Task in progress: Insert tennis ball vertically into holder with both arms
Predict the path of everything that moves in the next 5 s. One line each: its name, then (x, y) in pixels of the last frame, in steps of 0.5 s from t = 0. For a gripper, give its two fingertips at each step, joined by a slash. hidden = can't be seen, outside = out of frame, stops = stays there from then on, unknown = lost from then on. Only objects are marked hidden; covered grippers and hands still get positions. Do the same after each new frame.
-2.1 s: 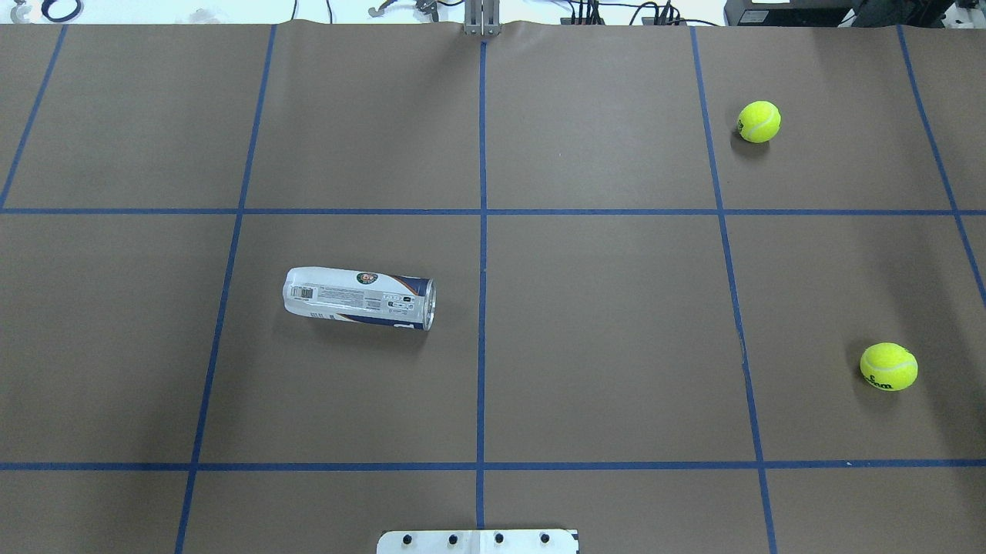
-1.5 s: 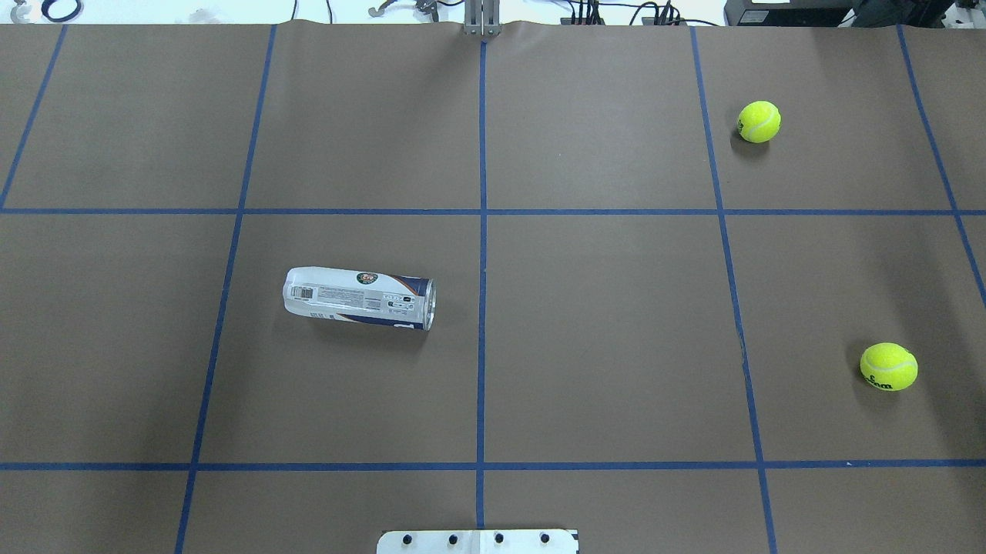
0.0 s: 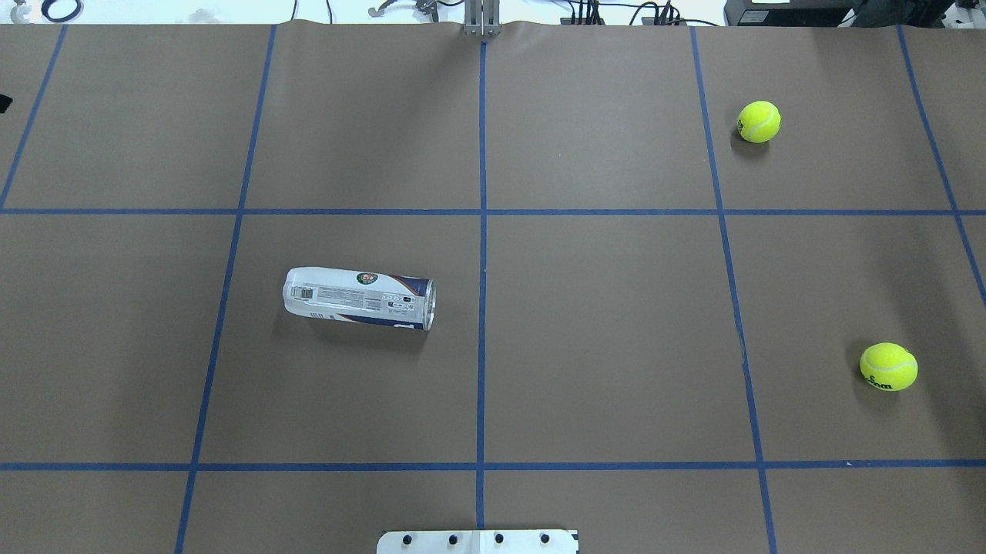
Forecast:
clear tennis ball can: (359, 299) (359, 299) (359, 299) (359, 299) (359, 299) (359, 299) (359, 299) (359, 297) (359, 294) (361, 287) (373, 270)
robot's left gripper: outside/(8, 108) (226, 115)/(246, 169) (361, 181)/(370, 242) (401, 233)/(400, 294) (415, 261)/(409, 320) (424, 266)/(418, 324) (426, 276)/(419, 332) (432, 277)/(425, 331) (431, 273)/(424, 327) (428, 271)/(422, 319) (440, 257)/(435, 305)

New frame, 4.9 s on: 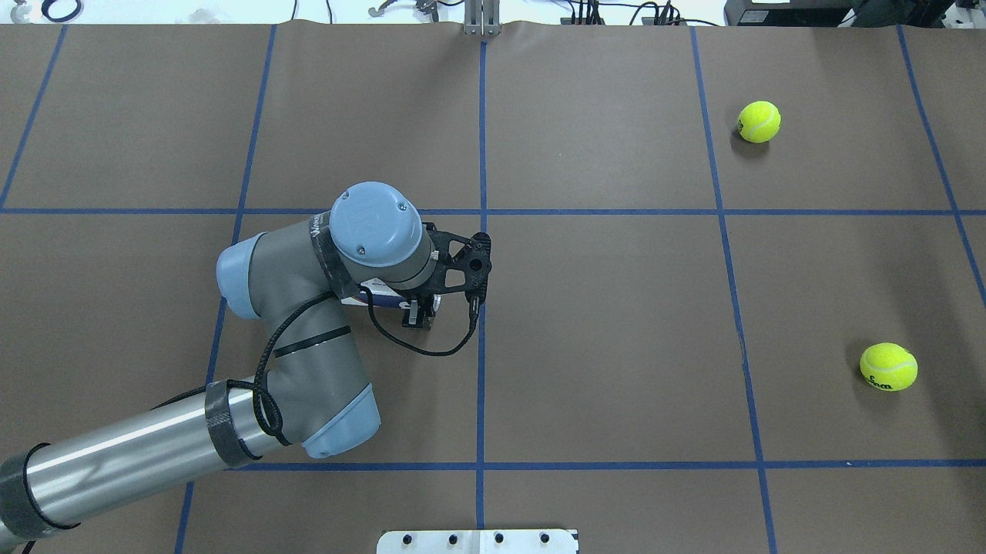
clear tennis ball can: (365, 282) (392, 243) (449, 221) (492, 194) (497, 169) (493, 171) (483, 193) (474, 200) stops
robot's left gripper: (433, 265)/(428, 312) (455, 214)/(455, 266) (508, 168)/(522, 224) (523, 135)/(546, 187) (502, 103)/(532, 149) (490, 113)/(524, 153) (475, 139)/(508, 177) (464, 149)/(498, 188) (454, 151)/(493, 195) stops
robot's right gripper: outside outside outside outside outside outside outside outside outside outside (962, 262)/outside

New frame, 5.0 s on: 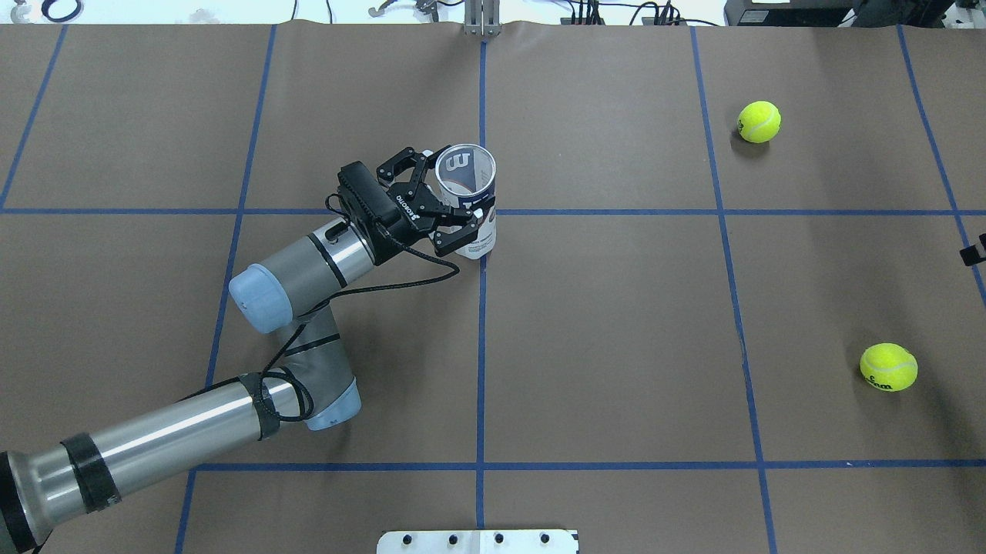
yellow tennis ball: (889, 366) (889, 366) (889, 366) (895, 368) (885, 368) (802, 304) (707, 228) (611, 153) (526, 118) (475, 122) (467, 140)
robot's right gripper: (964, 261)/outside (897, 308)/(954, 303) (872, 345)/(928, 339) (863, 368)/(918, 361) (859, 374)/(900, 368) (782, 316)/(820, 310) (671, 216)/(715, 213) (584, 152)/(636, 156) (494, 119)/(548, 127) (447, 124)/(501, 132) (434, 129)/(496, 139)

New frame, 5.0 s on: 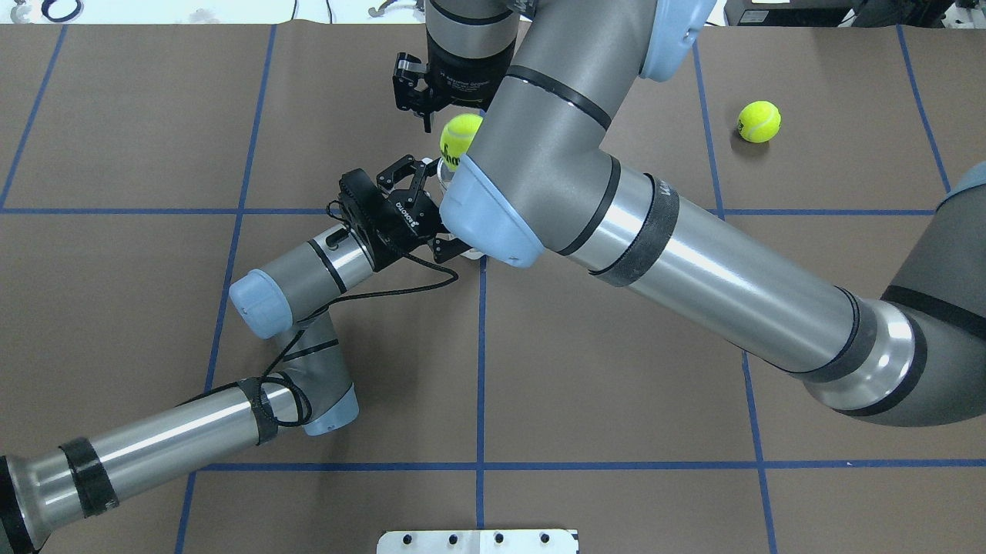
yellow tennis ball: (758, 122) (758, 122) (758, 122) (758, 122) (758, 122) (758, 122) (758, 122) (759, 120) (747, 99) (702, 70) (637, 81)
robot's right gripper: (435, 129)/(495, 139) (426, 124)/(501, 137) (482, 92)/(556, 97) (646, 51)/(712, 38) (738, 61)/(790, 43) (746, 90)/(794, 73) (737, 123)/(783, 103) (738, 141)/(782, 120) (733, 115)/(767, 102) (679, 79)/(717, 76) (595, 89)/(642, 95)

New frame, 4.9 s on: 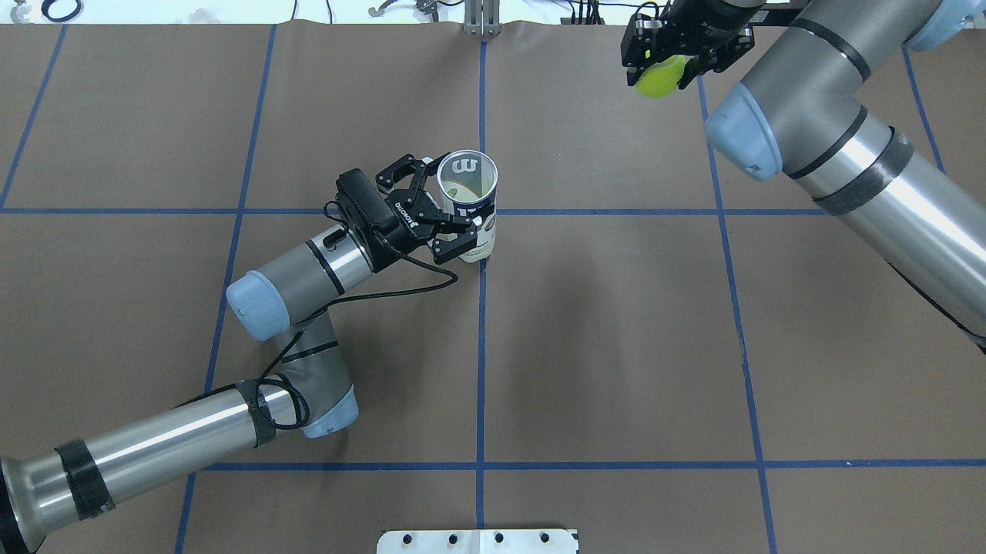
yellow tennis ball: (658, 72) (590, 101) (521, 130) (468, 160) (468, 195) (468, 205) stops
robot's left gripper: (454, 159)/(492, 204) (454, 160)/(493, 205) (455, 161)/(493, 205) (454, 161)/(492, 206) (454, 161)/(492, 206) (455, 161)/(493, 205) (466, 139)/(507, 187) (435, 110)/(478, 158) (325, 79)/(374, 130) (203, 27)/(256, 78) (11, 8)/(63, 51)
robot's right gripper: (628, 82)/(673, 85) (507, 110)/(558, 120) (445, 154)/(498, 162) (437, 155)/(496, 162) (427, 151)/(504, 159) (456, 129)/(532, 134) (576, 76)/(648, 70) (721, 52)/(787, 38) (911, 92)/(971, 74) outside outside

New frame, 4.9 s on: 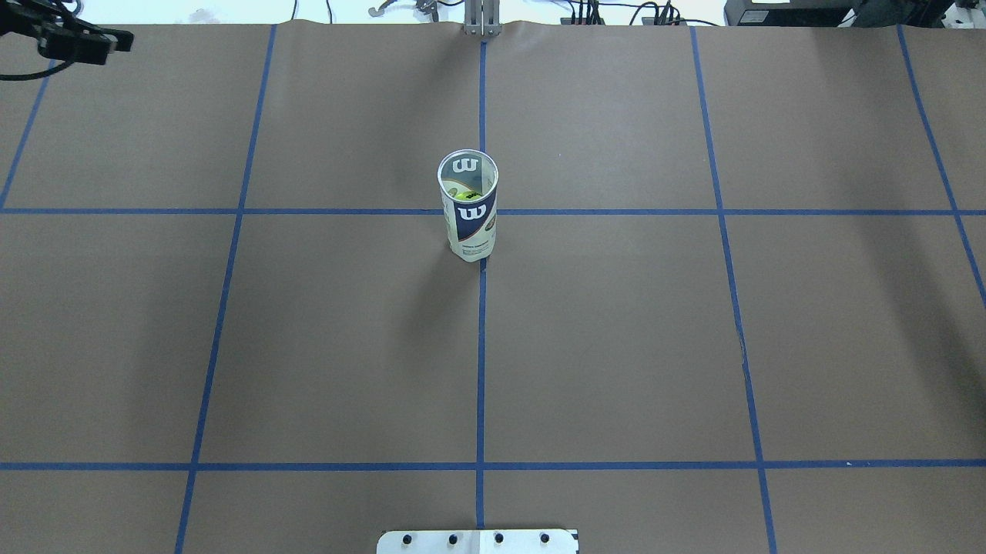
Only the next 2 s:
robot's left gripper: outside/(122, 44) outside outside outside outside

